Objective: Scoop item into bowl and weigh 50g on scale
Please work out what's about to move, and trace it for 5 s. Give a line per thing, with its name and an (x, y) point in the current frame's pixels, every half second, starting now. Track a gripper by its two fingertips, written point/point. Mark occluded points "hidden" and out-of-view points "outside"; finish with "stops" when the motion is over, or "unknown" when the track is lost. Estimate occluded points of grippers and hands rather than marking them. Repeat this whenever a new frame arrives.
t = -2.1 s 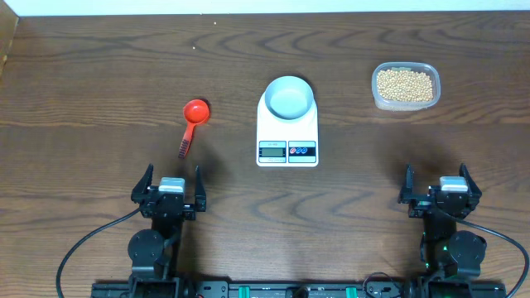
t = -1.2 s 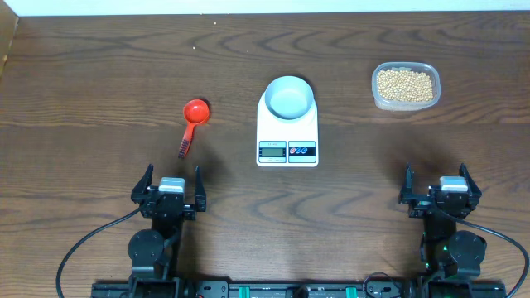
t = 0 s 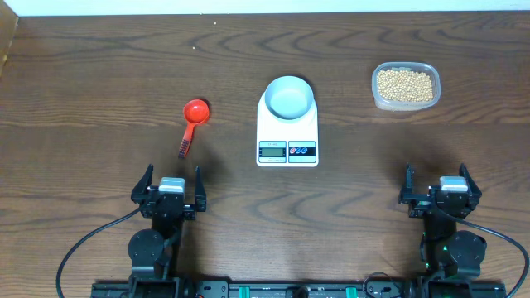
red measuring scoop: (193, 123) (193, 123) (193, 123) (193, 123) (193, 123) (193, 123) (193, 123) (193, 123) (195, 115) (197, 101) (198, 65)
robot's left gripper: (154, 166)/(197, 170) (156, 166)/(198, 171) (157, 165)/(199, 170) (162, 131)/(204, 141) (163, 88)/(203, 92) (157, 94)/(191, 89) (166, 97)/(190, 94) (179, 112)/(197, 110) (191, 110)/(193, 110) (187, 94)/(188, 94) (185, 64)/(186, 63)

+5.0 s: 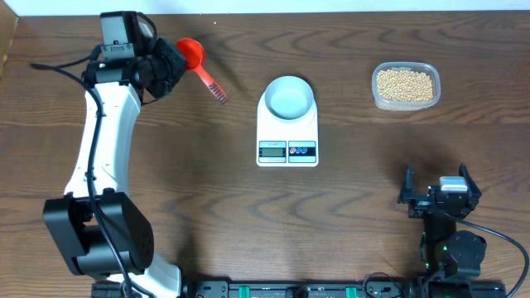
red measuring scoop: (198, 65) (211, 60) (219, 59) (226, 58) (247, 59) (275, 61) (299, 65) (313, 71) (318, 76) stops
robot's left gripper: (185, 64)/(186, 63) (202, 64)/(203, 63) (217, 63)/(218, 62) (217, 63)/(218, 61) (229, 65)/(230, 63) (267, 66)/(268, 65) (290, 76)/(291, 74) (297, 80)/(297, 78) (303, 85)/(303, 83) (305, 86)/(305, 84) (307, 88)/(308, 87)
robot's right gripper: (409, 165)/(458, 166) (402, 166)/(451, 164) (388, 165)/(432, 154) (378, 171)/(416, 162) (372, 149)/(405, 134) (350, 90)/(368, 80) (328, 87)/(343, 74) (332, 85)/(340, 83) (331, 85)/(333, 85) stops

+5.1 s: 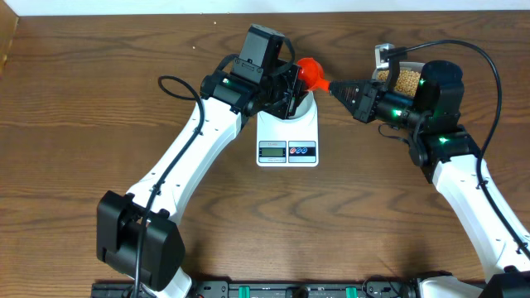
red measuring scoop: (320, 79) (320, 79) (320, 79) (322, 79) (350, 81) (378, 75) (392, 70) stops
robot's left gripper: (307, 89)/(308, 87) (307, 89)/(308, 88) (307, 89)/(308, 88) (303, 98)/(310, 77) (253, 65)/(264, 48) (202, 69)/(214, 55) (244, 101)/(246, 100) (275, 145)/(276, 145) (291, 151)/(292, 151) stops
robot's right gripper: (330, 86)/(332, 86) (330, 88)/(331, 88) (330, 88)/(330, 88) (334, 86)/(334, 86) (357, 90)/(357, 90) (386, 73)/(386, 73) (391, 74)/(391, 74) stops

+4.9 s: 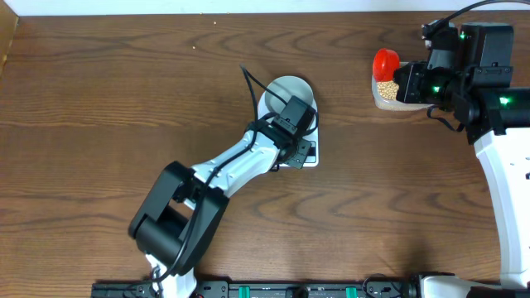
robot's left gripper: (294, 150)/(295, 151) (294, 147)/(295, 148) (293, 148)/(294, 149) (295, 150)/(296, 150) (294, 150)/(295, 150) (294, 149)/(295, 150) (294, 152)/(295, 152) (296, 98)/(298, 99) (264, 116)/(265, 116) (237, 113)/(238, 114) (238, 123)/(240, 123)

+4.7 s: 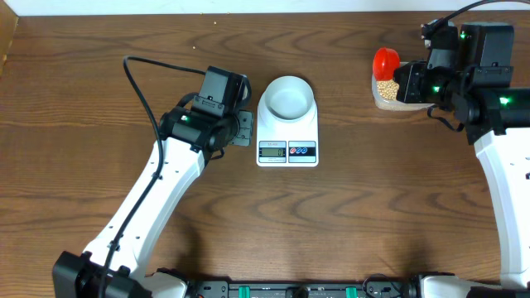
red measuring scoop: (395, 72) (395, 72) (395, 72) (395, 72) (395, 72) (395, 72) (395, 72) (395, 74) (395, 79) (401, 79) (411, 73)
robot's left gripper: (238, 122)/(239, 123) (239, 137)/(241, 137) (242, 148)/(244, 148) (241, 148)/(242, 149) (237, 145)/(238, 145) (236, 141)/(241, 143) (222, 135)/(255, 150) stops
robot's right gripper: (396, 73)/(396, 73) (396, 73)/(396, 73) (396, 73)/(396, 73) (395, 74)/(395, 74) (395, 74)/(395, 74) (395, 74)/(395, 74) (395, 74)/(395, 74) (395, 76)/(395, 76) (395, 82)/(395, 82) (397, 83)/(397, 83) (409, 76)/(409, 76)

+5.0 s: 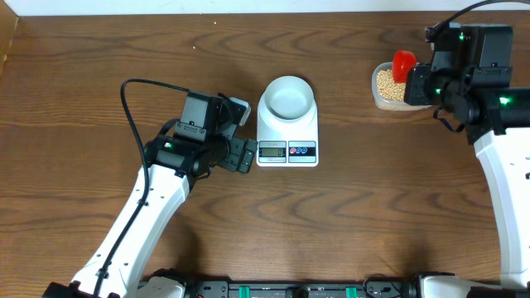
red measuring scoop: (411, 73) (425, 75) (440, 78) (450, 79) (442, 77) (434, 78) (427, 83) (421, 86) (419, 88) stops
robot's right gripper: (409, 76)/(409, 76) (432, 76)/(432, 76) (450, 83)/(450, 83) (449, 78)/(449, 78) (438, 73)/(438, 73) (434, 78)/(434, 78) (427, 87)/(427, 87) (413, 91)/(413, 91) (409, 94)/(409, 94) (418, 95)/(418, 95) (418, 95)/(418, 95)

